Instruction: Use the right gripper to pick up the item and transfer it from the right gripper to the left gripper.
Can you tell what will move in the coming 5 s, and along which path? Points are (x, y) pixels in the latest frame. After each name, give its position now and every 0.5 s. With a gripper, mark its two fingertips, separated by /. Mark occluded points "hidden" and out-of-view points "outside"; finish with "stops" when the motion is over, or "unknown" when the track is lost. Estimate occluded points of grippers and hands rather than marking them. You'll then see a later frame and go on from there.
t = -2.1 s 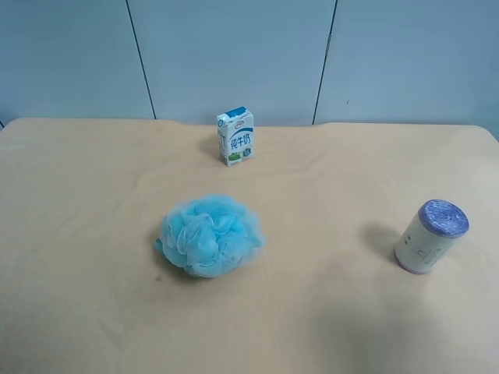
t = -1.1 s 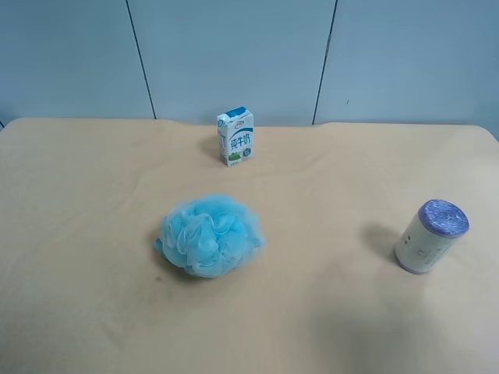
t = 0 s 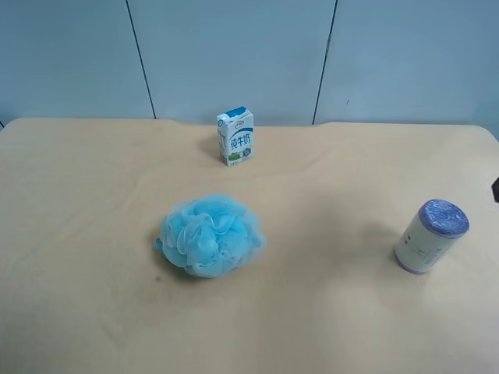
white roll with purple ends: (431, 237) (431, 237) (431, 237) (431, 237) (431, 237) (431, 237) (431, 237) (431, 237) (431, 237) (432, 237) (443, 220)
right gripper: (496, 201)/(497, 213) (450, 208)/(497, 217) (427, 208)/(497, 216) (413, 218)/(487, 225) (405, 226)/(476, 234) (402, 231)/(473, 237) (403, 236)/(470, 241) (408, 236)/(466, 241) (415, 235)/(458, 238) (415, 234)/(459, 238) (425, 217)/(467, 222)

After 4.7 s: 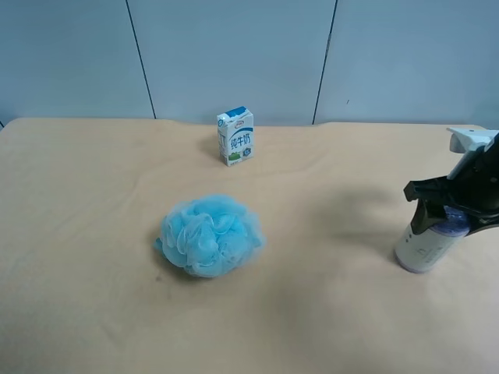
white roll with purple ends: (432, 236) (448, 208) (376, 188) (308, 169) (304, 166) (301, 163) (291, 161) (267, 153) (260, 132) stops
left gripper: outside outside outside outside outside outside (135, 155)/(115, 192) (157, 123)/(155, 171) (177, 121)/(174, 168) (196, 122)/(192, 169) (216, 119)/(211, 168)
right gripper: (416, 233)/(459, 237) (429, 204)/(470, 211) (372, 174)/(399, 194) (316, 146)/(331, 177) (314, 143)/(328, 174) (311, 141)/(325, 172) (303, 138)/(316, 169) (279, 129)/(293, 162) (276, 108)/(287, 146) stops

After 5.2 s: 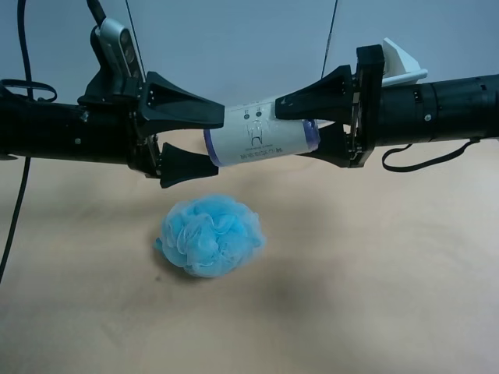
white roll with purple ends: (260, 132) (242, 142) (240, 143) (251, 136) (252, 135) (249, 136) (249, 136) (248, 131) (250, 130) (254, 129) (256, 99)
left gripper: (224, 116)/(218, 166) (250, 109)/(242, 159) (250, 119)/(240, 169) (249, 119)/(240, 169) (250, 112)/(241, 164) (249, 114)/(241, 155) (249, 115)/(241, 153) (248, 109)/(240, 148) (247, 106)/(239, 147) (247, 106)/(240, 146) (246, 76)/(242, 121)
right gripper: (276, 109)/(287, 146) (256, 116)/(270, 152) (255, 117)/(268, 153) (266, 112)/(278, 149) (267, 112)/(279, 149) (263, 113)/(275, 149) (263, 112)/(275, 149) (263, 106)/(274, 146) (262, 105)/(273, 147) (263, 113)/(279, 159) (289, 151)/(319, 170)

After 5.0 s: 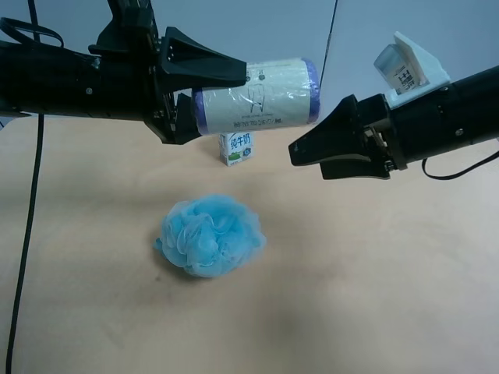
white roll with purple ends: (257, 97) (242, 103) (221, 104) (221, 107) (220, 110) (220, 113) (218, 125) (206, 157) (171, 169) (132, 173) (99, 177)
left gripper: (246, 73)/(242, 119) (233, 82)/(229, 124) (212, 83)/(209, 125) (212, 87)/(208, 127) (212, 90)/(208, 130) (212, 94)/(207, 133) (211, 106)/(206, 141) (204, 141)/(197, 166) (177, 157)/(161, 172) (144, 165)/(118, 172) (117, 174)/(83, 173)
right gripper: (291, 154)/(322, 171) (370, 186)/(410, 186) (477, 200)/(497, 204) outside outside outside outside outside outside outside outside

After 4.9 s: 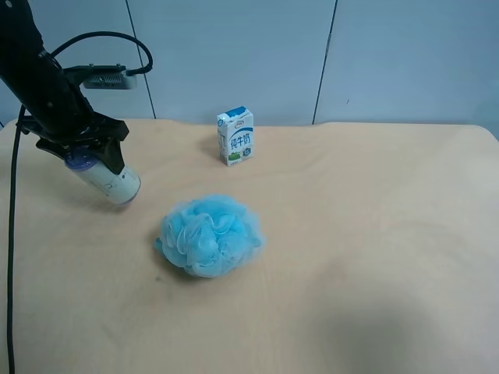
white roll with purple ends: (102, 176) (90, 180) (88, 190) (92, 189) (95, 188) stops
left gripper: (119, 172)/(86, 172) (108, 179)/(74, 177) (105, 190)/(70, 185) (107, 187)/(64, 181) (108, 185)/(59, 177) (94, 159)/(39, 151) (52, 111)/(0, 103) outside outside outside outside

